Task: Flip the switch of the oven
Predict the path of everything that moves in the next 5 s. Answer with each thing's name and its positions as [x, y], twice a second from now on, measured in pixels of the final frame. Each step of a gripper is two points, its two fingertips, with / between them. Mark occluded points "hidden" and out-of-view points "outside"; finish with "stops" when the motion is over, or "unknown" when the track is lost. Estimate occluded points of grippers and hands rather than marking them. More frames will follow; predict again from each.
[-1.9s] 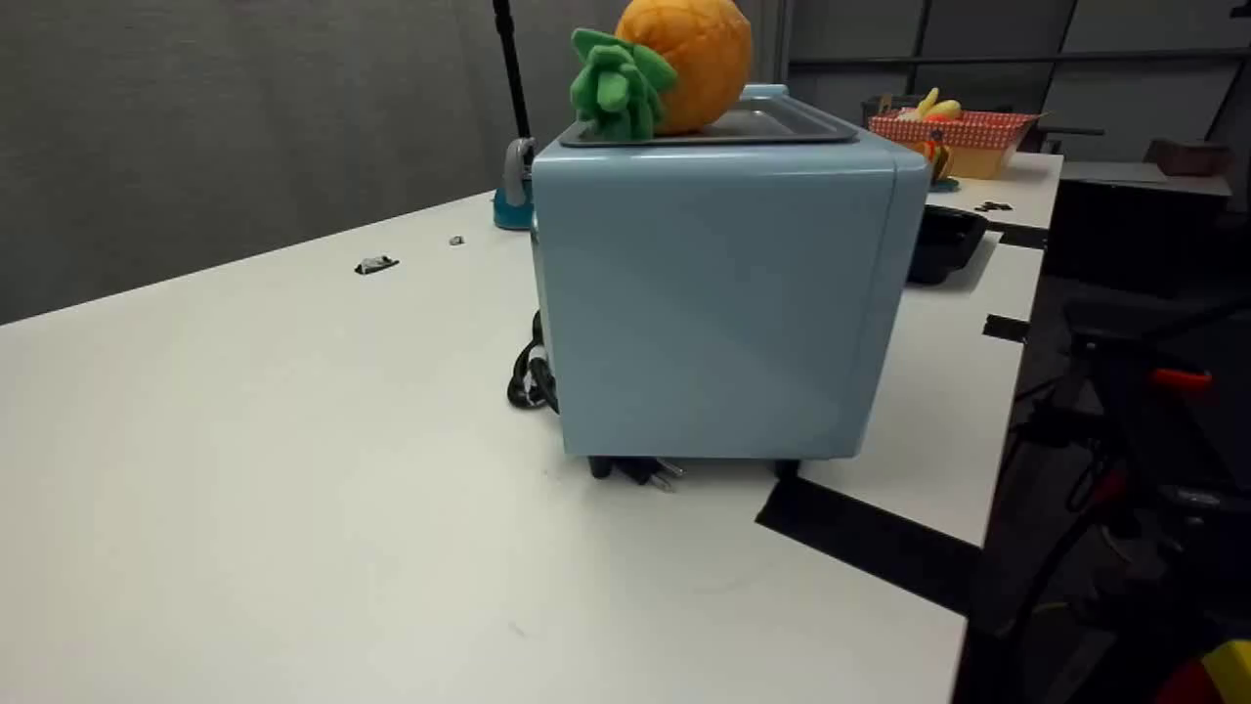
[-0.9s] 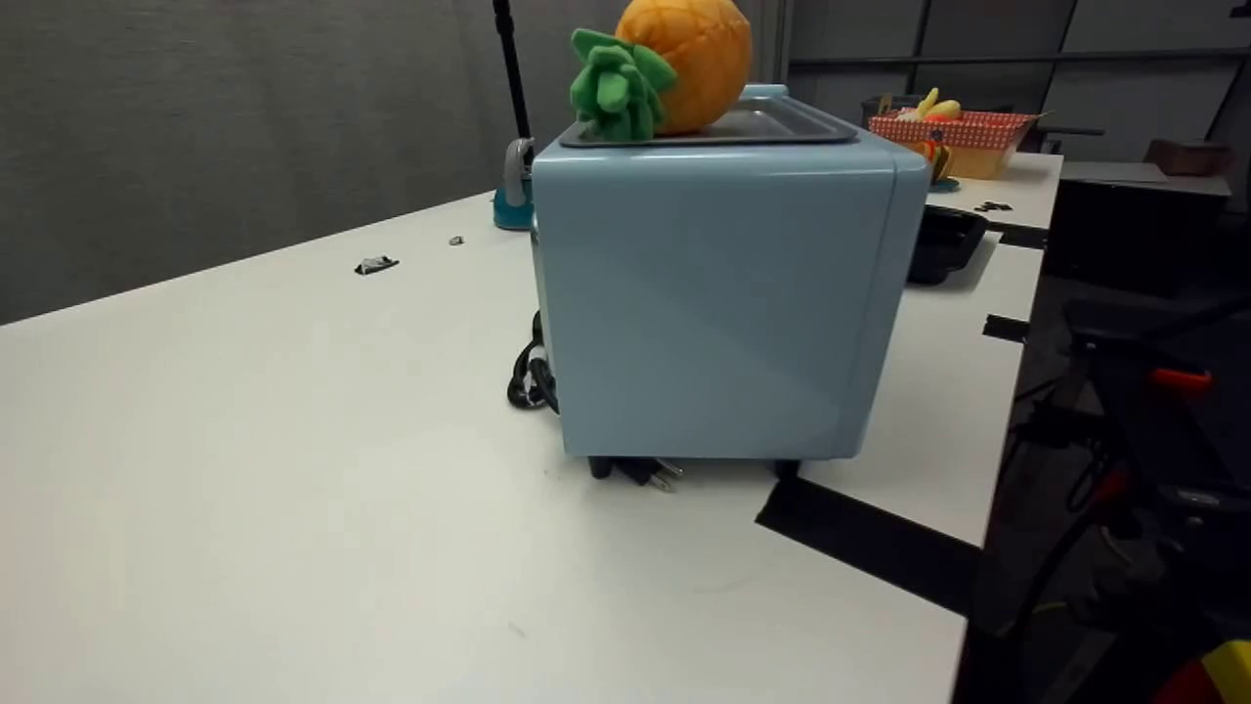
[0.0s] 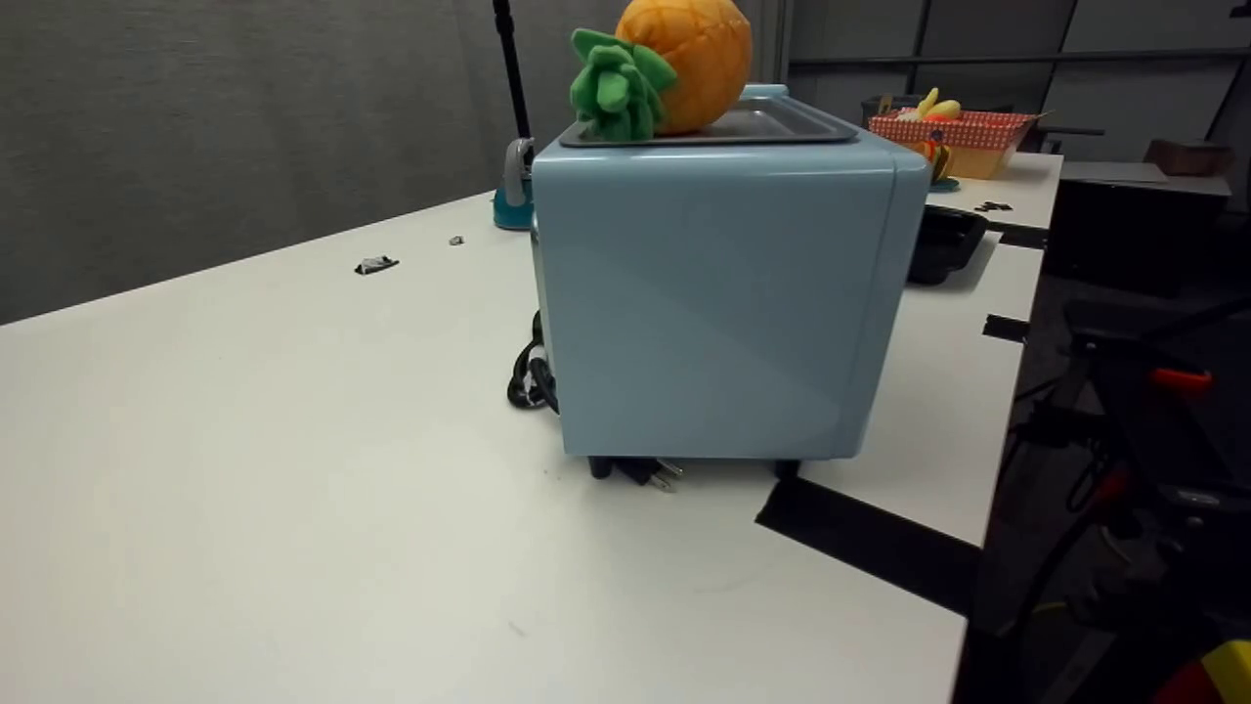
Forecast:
black robot gripper: outside outside [858, 23]/[860, 22] [887, 65]/[889, 63] [878, 84]/[880, 82] [850, 100]/[852, 98] [820, 115]/[823, 113] [806, 121]/[810, 119] [803, 120]/[807, 118] [795, 118]/[799, 116] [779, 114]/[783, 112]

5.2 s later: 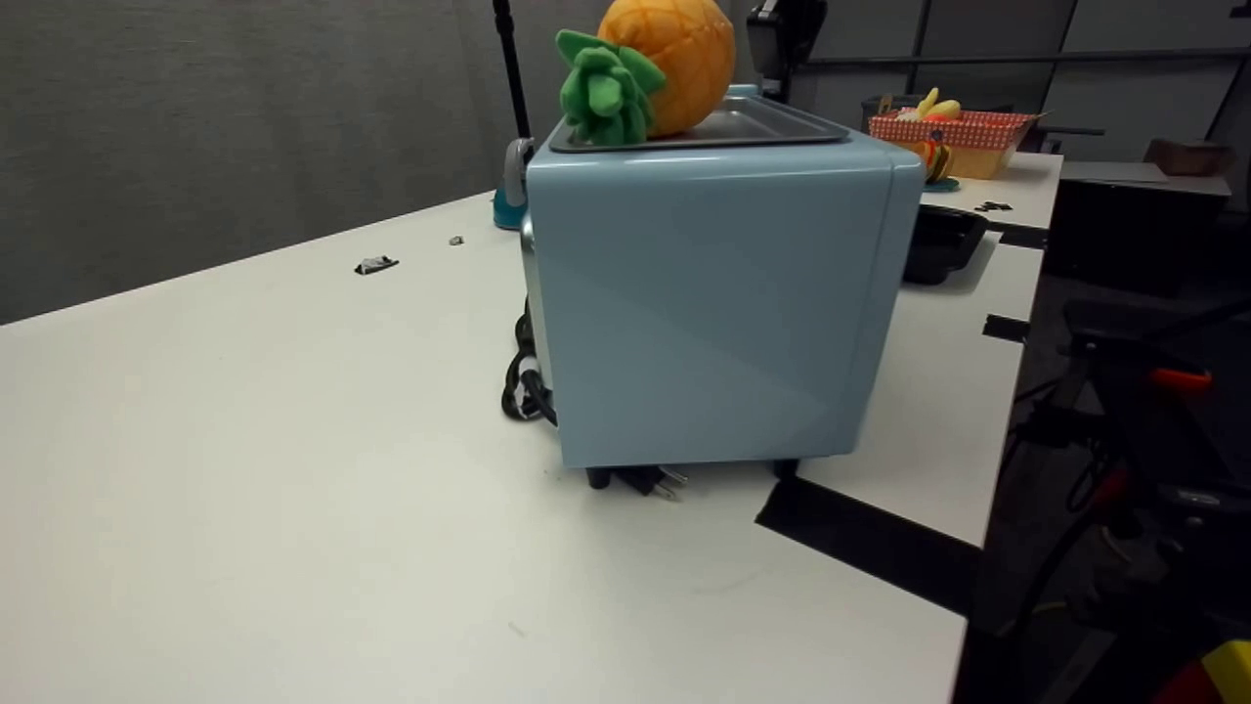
black robot gripper: [772, 111]/[776, 110] [784, 86]/[788, 84] [796, 60]/[800, 59] [811, 33]/[815, 33] [835, 6]/[839, 6] outside outside outside outside outside outside

